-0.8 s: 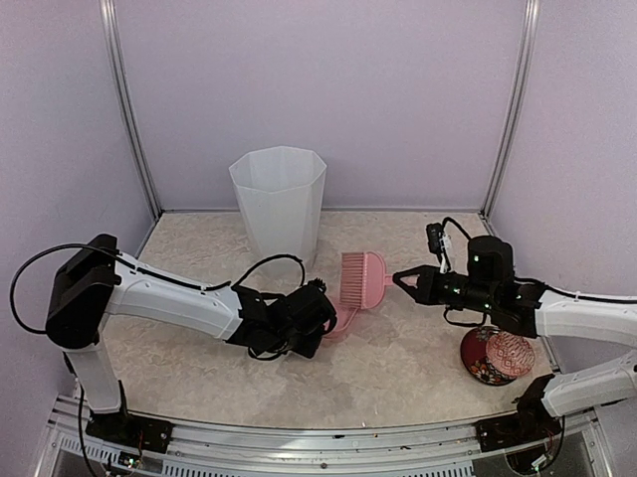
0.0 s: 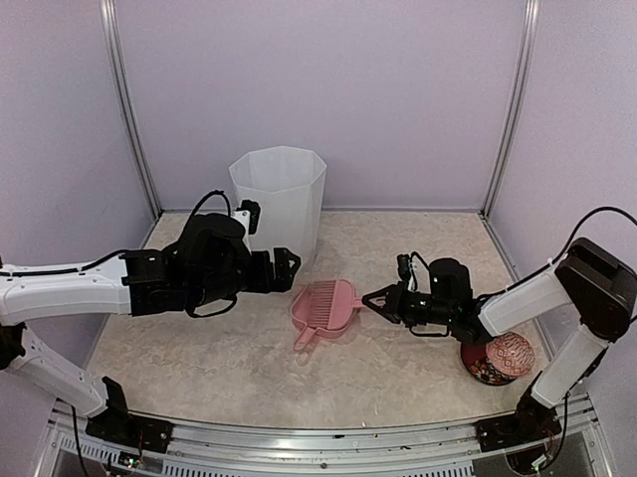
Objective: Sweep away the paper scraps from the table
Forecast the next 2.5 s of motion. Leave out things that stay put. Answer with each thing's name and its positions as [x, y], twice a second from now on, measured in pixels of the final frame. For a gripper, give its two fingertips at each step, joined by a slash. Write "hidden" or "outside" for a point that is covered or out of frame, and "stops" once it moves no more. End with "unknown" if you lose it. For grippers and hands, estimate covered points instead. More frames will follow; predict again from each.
robot's left gripper: [257, 262]/[299, 262] [233, 265]/[271, 262] [214, 253]/[251, 246] [147, 233]/[184, 215] [143, 233]/[181, 227] [136, 250]/[170, 245]
robot's right gripper: [363, 300]/[364, 302] [372, 297]/[383, 307] [406, 274]/[432, 281] [436, 257]/[475, 251] [464, 265]/[500, 255] [467, 267]/[502, 260]

